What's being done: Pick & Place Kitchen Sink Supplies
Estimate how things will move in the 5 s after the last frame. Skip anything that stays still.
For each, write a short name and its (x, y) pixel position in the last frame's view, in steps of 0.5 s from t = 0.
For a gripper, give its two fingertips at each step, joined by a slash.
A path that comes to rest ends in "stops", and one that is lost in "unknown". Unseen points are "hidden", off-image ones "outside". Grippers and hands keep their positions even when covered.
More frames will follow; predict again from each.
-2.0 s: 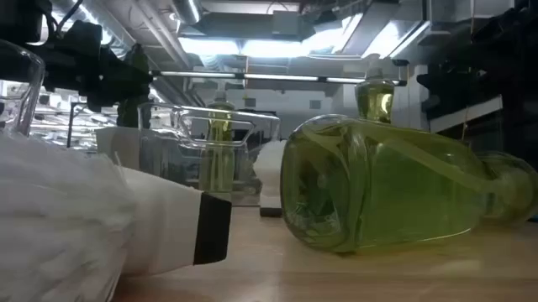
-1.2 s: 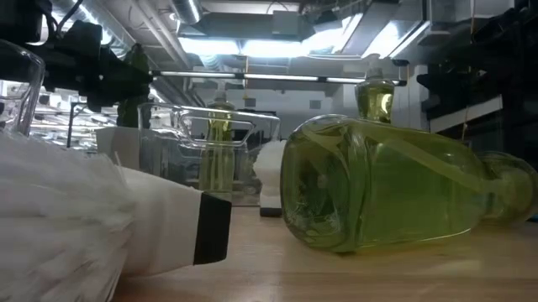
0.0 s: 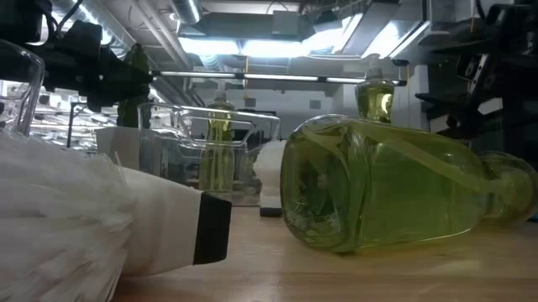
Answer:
yellow soap pump bottle: (376, 146) (376, 146) (376, 146) (376, 146) (377, 145) (378, 144) (374, 113) (368, 83) (407, 115) (409, 148) (400, 152)
robot's right gripper: (427, 57)/(417, 100) (427, 43)/(414, 85) (396, 39)/(389, 59) (360, 54)/(364, 70) (349, 62)/(354, 80) (351, 62)/(353, 67) (347, 29)/(348, 34) (360, 3)/(362, 6) (381, 52)/(385, 53) (393, 83)/(397, 83) (386, 97)/(390, 97)

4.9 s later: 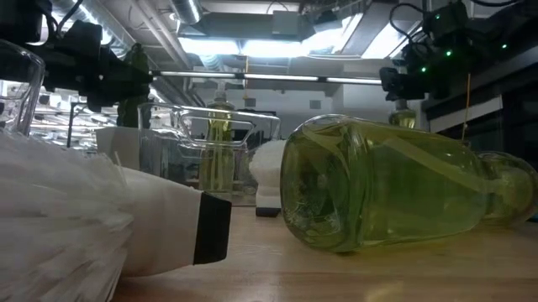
robot's right gripper: (387, 96)/(391, 96) (381, 92)/(393, 94) (375, 84)/(391, 85) (377, 86)/(396, 86) (360, 39)/(377, 39) outside outside outside/(256, 8) (218, 51)/(241, 59) (217, 85)/(239, 90) (217, 86)/(239, 90)

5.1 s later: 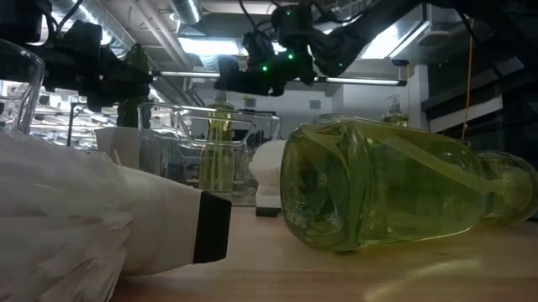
yellow soap pump bottle: (218, 148) (218, 148) (218, 148) (222, 144) (230, 107) (240, 62) (263, 46) (280, 31) (305, 18) (335, 10) (370, 28)
robot's right gripper: (216, 81)/(238, 84) (199, 87)/(220, 90) (207, 94)/(215, 96) (209, 88)/(215, 90) (222, 48)/(228, 50) (238, 4)/(243, 8) outside outside outside outside outside

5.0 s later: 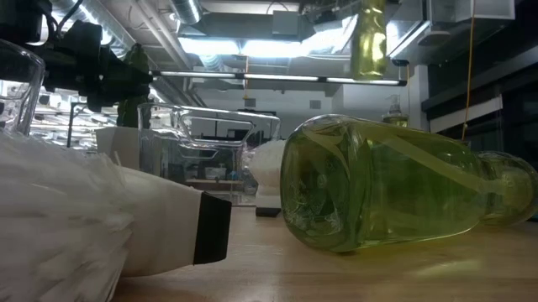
yellow soap pump bottle: (370, 28) (409, 82) (413, 105) (417, 129) (420, 152) (416, 152) (413, 151) (405, 150) stops
robot's right gripper: outside (386, 32)/(393, 33) (401, 65)/(409, 65) (409, 87)/(417, 86) (405, 95)/(416, 95) (400, 96)/(414, 95) (394, 89)/(418, 89) (390, 81)/(414, 81) (377, 55)/(397, 56) outside/(368, 3) (309, 5)/(319, 13)

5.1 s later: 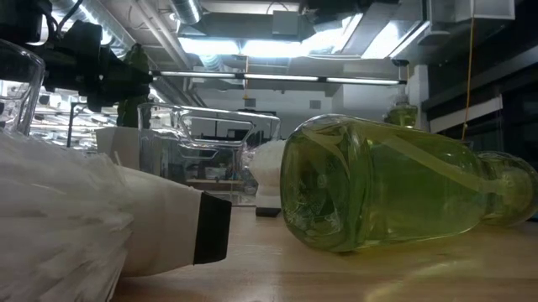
robot's right gripper: (305, 10)/(313, 18) (286, 36)/(294, 48) (283, 36)/(293, 52) (284, 37)/(293, 51) (284, 37)/(293, 51) (284, 38)/(293, 52) (283, 38)/(293, 52) (293, 54)/(301, 68) (305, 97)/(312, 104) (303, 148)/(314, 150) (305, 181)/(314, 179)

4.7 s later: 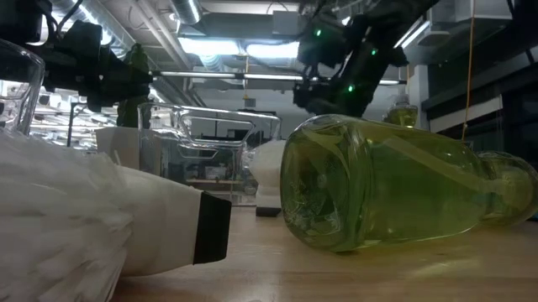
robot's right gripper: (306, 173)/(316, 172) (307, 180)/(313, 179) (303, 169)/(304, 169) (293, 151)/(294, 151) (292, 138)/(295, 140) (307, 146)/(311, 148) (309, 146)/(310, 147) (313, 148)/(312, 148) (324, 171)/(324, 170) (323, 180)/(322, 177) (322, 188)/(322, 187)

